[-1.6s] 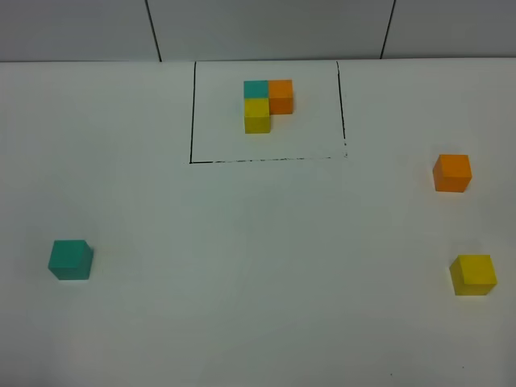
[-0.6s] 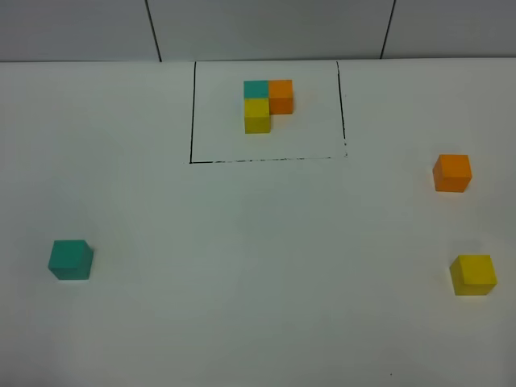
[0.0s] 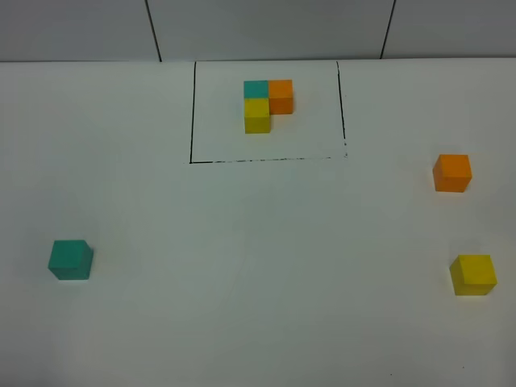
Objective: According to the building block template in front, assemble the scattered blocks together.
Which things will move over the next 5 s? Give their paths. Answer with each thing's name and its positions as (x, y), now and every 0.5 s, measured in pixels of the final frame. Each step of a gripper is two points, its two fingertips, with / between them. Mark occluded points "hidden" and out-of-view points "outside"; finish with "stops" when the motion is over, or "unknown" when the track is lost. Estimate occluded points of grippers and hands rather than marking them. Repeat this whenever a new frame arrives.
left gripper: outside outside outside outside (31, 247)/(0, 247) (52, 260)/(0, 259) (68, 264)/(7, 264) (86, 265)/(18, 266) (87, 263)/(19, 264) (88, 260)/(21, 262) (90, 260)/(25, 262)

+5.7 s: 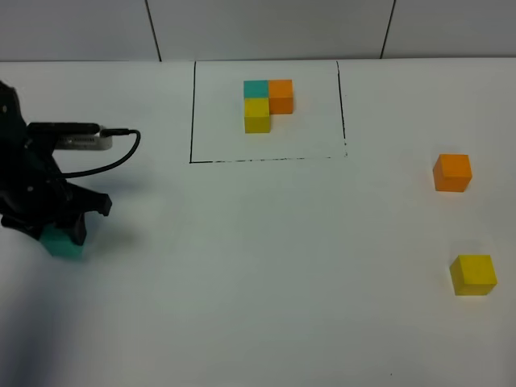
teal cube: (63, 239) (172, 166) (252, 162) (284, 167) (285, 172) stops
left gripper: (79, 244)/(39, 238) (181, 176)/(163, 157) (260, 181)/(248, 156) (289, 191)/(282, 163) (286, 197)/(282, 168) (285, 197)/(282, 168) (285, 200)/(283, 167) (275, 161)/(264, 138) (246, 121)/(228, 106) (108, 110)/(91, 93) (14, 127)/(0, 109)

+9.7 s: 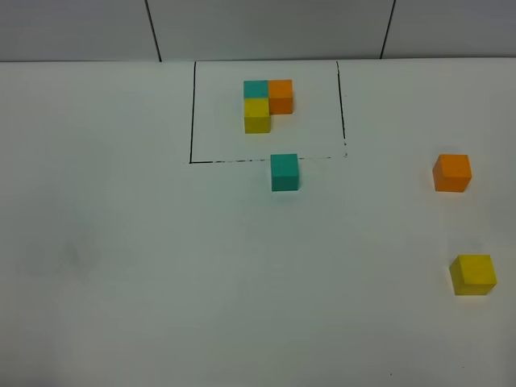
right gripper: outside outside outside outside outside (478, 210)/(514, 210) (464, 220)/(514, 219) (451, 208)/(512, 207) (439, 190)/(507, 188) (427, 175)/(500, 174) (417, 177)/(487, 175)

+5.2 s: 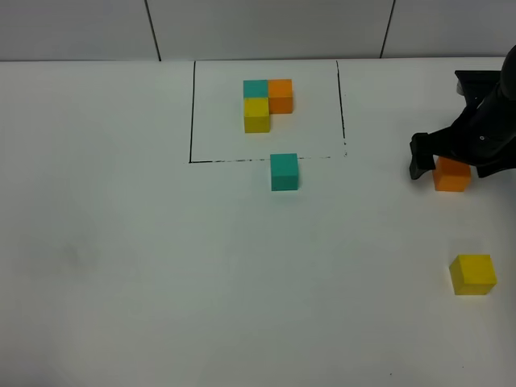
orange cube: (452, 173) (435, 175) (397, 182) (357, 169) (335, 168) (325, 167) (322, 167) (318, 170) (316, 171) (313, 172) (312, 173)
right gripper: (414, 177)/(481, 176) (415, 186)/(452, 179) (391, 197)/(405, 177) (365, 190)/(361, 164) (346, 188)/(338, 162) (336, 188)/(329, 161) (334, 190)/(326, 162) (331, 193)/(323, 165) (328, 194)/(321, 166) (325, 195)/(318, 167) (323, 196)/(317, 168)

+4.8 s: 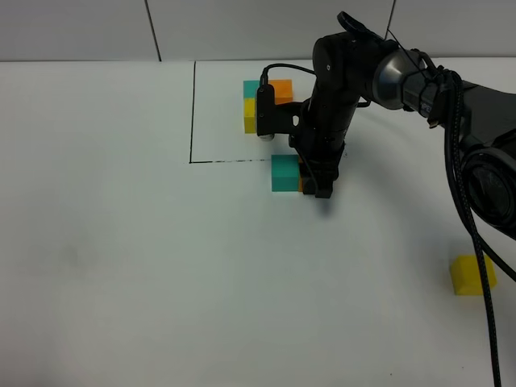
right gripper: (322, 196)/(317, 168) (323, 197)/(317, 169) (324, 198)/(317, 169) (325, 199)/(318, 170) (315, 203)/(330, 177) (372, 215)/(430, 185) (426, 260)/(494, 250) (436, 279)/(505, 272) (439, 285)/(502, 279) (444, 290)/(500, 284) (448, 294)/(498, 289)

